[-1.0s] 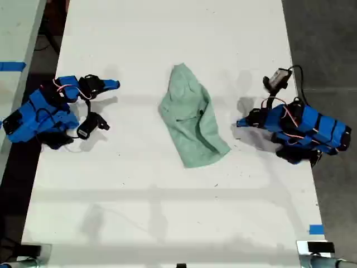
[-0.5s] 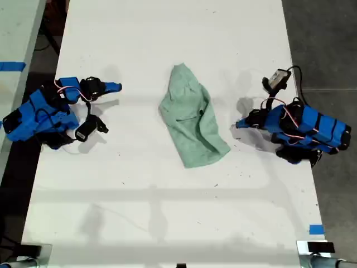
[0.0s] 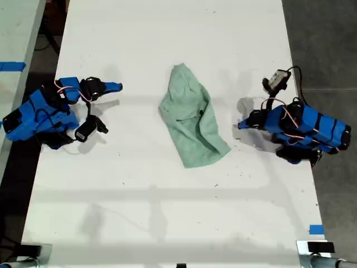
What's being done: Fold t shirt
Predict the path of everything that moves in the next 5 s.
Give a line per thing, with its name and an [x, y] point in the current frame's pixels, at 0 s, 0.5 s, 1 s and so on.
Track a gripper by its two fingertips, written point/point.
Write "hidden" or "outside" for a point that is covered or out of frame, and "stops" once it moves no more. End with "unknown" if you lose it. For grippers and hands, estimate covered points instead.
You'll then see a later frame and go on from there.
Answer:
green t-shirt: [192, 120] [192, 120] [192, 120] [192, 120] [190, 126] [187, 139] [182, 140] [178, 138] [173, 136] stops
robot's left gripper: [122, 88]/[122, 87] [130, 95]/[130, 95] [180, 146]/[186, 146] [192, 164]/[193, 164] [188, 168]/[188, 169] [175, 181]/[175, 182] [159, 175]/[159, 176] [142, 113]/[149, 113] [118, 73]/[119, 72] [129, 115]/[129, 115] [125, 112]/[125, 112]
robot's right gripper: [241, 127]/[241, 127] [244, 125]/[244, 125] [230, 138]/[222, 137] [233, 147]/[225, 147] [230, 147]/[222, 148] [222, 172]/[221, 172] [205, 174]/[204, 174] [217, 113]/[207, 115] [240, 100]/[232, 100] [241, 136]/[240, 136] [239, 140]/[234, 144]

